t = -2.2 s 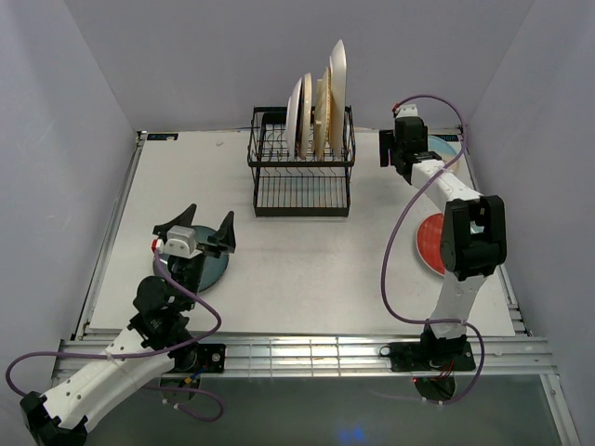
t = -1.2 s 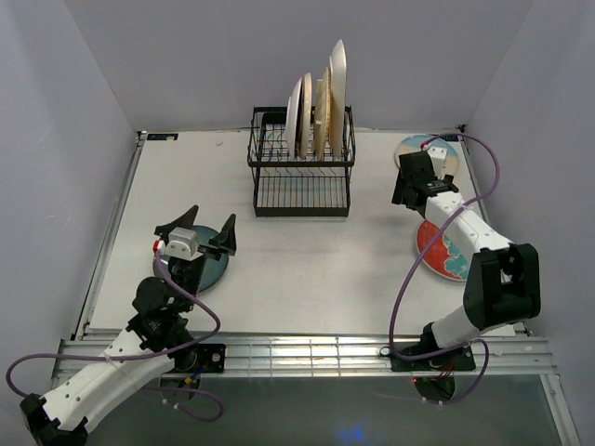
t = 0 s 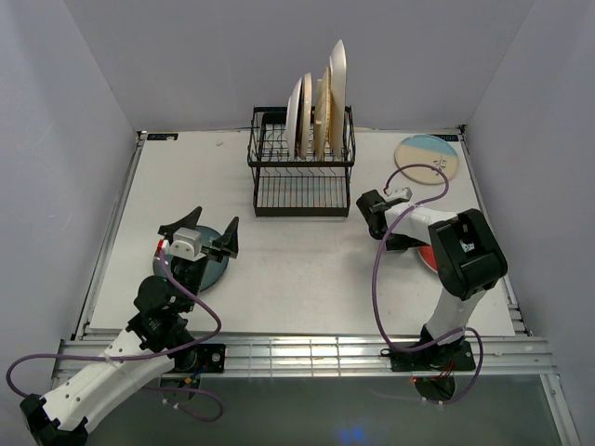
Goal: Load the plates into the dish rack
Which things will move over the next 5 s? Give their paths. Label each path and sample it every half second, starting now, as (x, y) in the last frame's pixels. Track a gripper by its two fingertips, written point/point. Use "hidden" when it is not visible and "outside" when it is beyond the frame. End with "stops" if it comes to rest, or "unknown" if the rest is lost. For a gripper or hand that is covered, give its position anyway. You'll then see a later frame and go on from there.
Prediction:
red and teal floral plate: (455, 246) (455, 246) (456, 244) (456, 246) (437, 245) (413, 249) (395, 257) (394, 256) (396, 256) (396, 256) (384, 259)
robot's right gripper: (408, 246)/(430, 244) (413, 248)/(427, 246) (421, 246)/(423, 246) (423, 240)/(424, 240) (406, 232)/(407, 232) (381, 250)/(382, 249) (361, 267)/(362, 266) (356, 271)/(366, 262) (361, 267)/(370, 260) (375, 266)/(376, 265) (360, 268)/(361, 267)

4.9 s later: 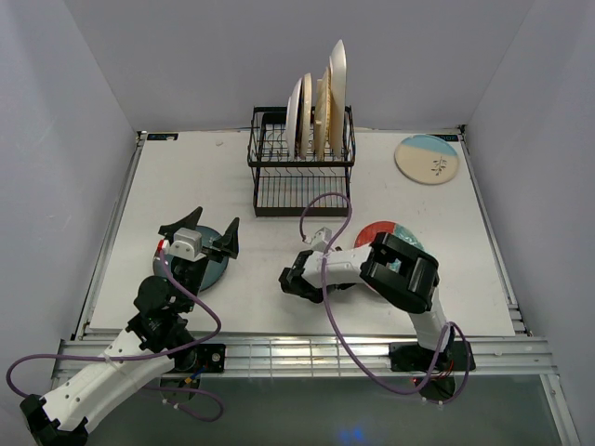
red and teal floral plate: (389, 258) (353, 259) (313, 253) (281, 230) (253, 180) (224, 130) (242, 115) (265, 103) (280, 113) (291, 114) (293, 115)
robot's left gripper: (202, 206)/(237, 216) (201, 206)/(236, 216) (198, 206)/(233, 215) (155, 209)/(191, 203) (140, 215)/(174, 204) stops
robot's right gripper: (364, 268)/(365, 267) (336, 270)/(337, 270) (295, 266)/(297, 264) (272, 256)/(273, 254) (251, 202)/(253, 201) (222, 148)/(224, 147) (232, 117)/(234, 117) (261, 104)/(263, 104) (273, 119)/(275, 118) (287, 117)/(289, 117) (294, 110)/(299, 110)

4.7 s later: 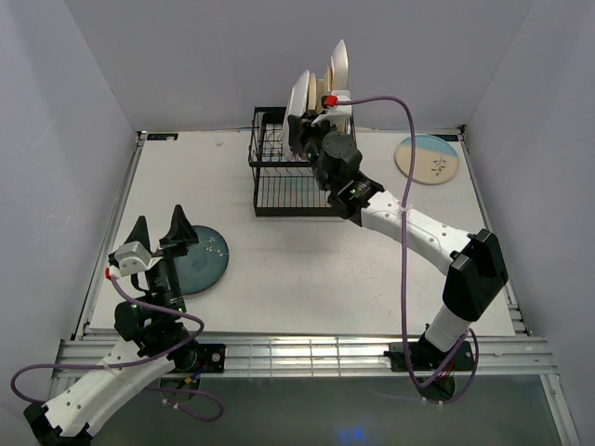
robot's right gripper: (292, 114)/(295, 114) (298, 102)/(301, 102) (296, 93)/(303, 94) (284, 87)/(296, 86) (268, 92)/(282, 92) (266, 98)/(280, 99) (269, 106)/(284, 107) (272, 104)/(289, 105) (273, 105)/(290, 106) (269, 109)/(285, 110) (273, 109)/(281, 109)

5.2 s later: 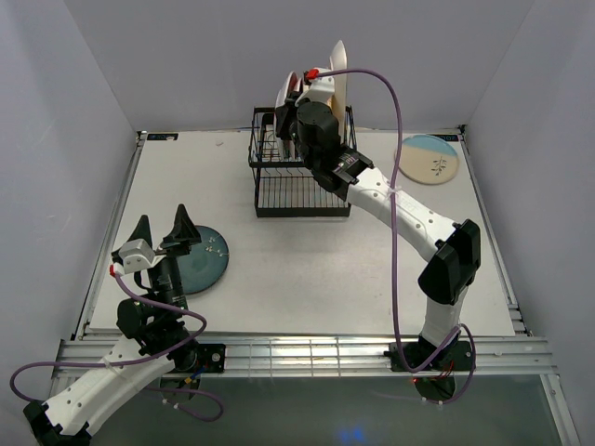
robot's left gripper: (145, 213)/(180, 203) (145, 213)/(180, 203) (145, 213)/(180, 203) (145, 213)/(180, 203) (145, 213)/(180, 203) (145, 213)/(181, 203) (146, 213)/(181, 203) (146, 213)/(181, 203) (146, 213)/(181, 203) (148, 212)/(184, 203) (158, 210)/(193, 202)
robot's right gripper: (279, 109)/(280, 109) (281, 111)/(283, 111) (283, 114)/(285, 114) (283, 116)/(285, 116) (280, 118)/(281, 118) (286, 118)/(287, 118) (289, 116)/(290, 116) (285, 117)/(286, 117) (287, 114)/(296, 114) (293, 116)/(303, 116) (318, 154)/(334, 151)

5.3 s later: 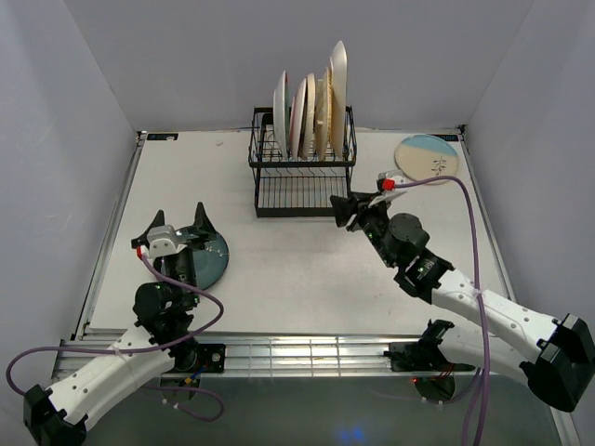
cream and light blue plate: (427, 159) (427, 159) (427, 159) (427, 159) (427, 159) (427, 159) (427, 159) (427, 159) (427, 159) (428, 159) (426, 175)
robot's right gripper: (331, 195)/(348, 192) (344, 220)/(373, 217) (352, 216)/(382, 216) (355, 213)/(385, 215) (376, 206)/(406, 217) (384, 204)/(413, 210) (375, 170)/(402, 168) (397, 164)/(416, 161) (402, 171)/(413, 168) (401, 169)/(404, 168) (397, 179)/(398, 179)

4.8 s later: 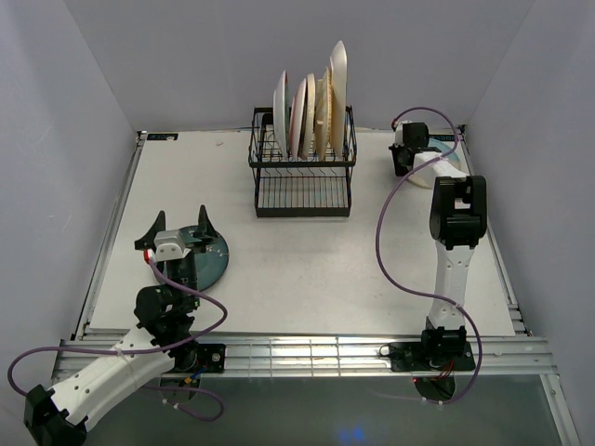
cream and light blue plate: (430, 164) (420, 191) (406, 236) (403, 243) (393, 249) (372, 255) (354, 259) (337, 265) (328, 271) (320, 277) (320, 276)
robot's left gripper: (163, 209)/(201, 204) (161, 210)/(199, 204) (163, 210)/(201, 205) (193, 203)/(230, 208) (260, 227)/(283, 250) (285, 263)/(292, 294) (292, 260)/(295, 288) (292, 249)/(298, 276) (292, 253)/(297, 279) (293, 257)/(297, 281) (294, 266)/(295, 276)
robot's right gripper: (400, 172)/(401, 172) (388, 198)/(388, 198) (371, 240)/(371, 240) (371, 248)/(372, 248) (361, 249)/(361, 249) (341, 260)/(341, 260) (323, 265)/(323, 265) (308, 276)/(308, 276) (300, 286)/(300, 286) (294, 294)/(294, 294) (286, 292)/(286, 292)

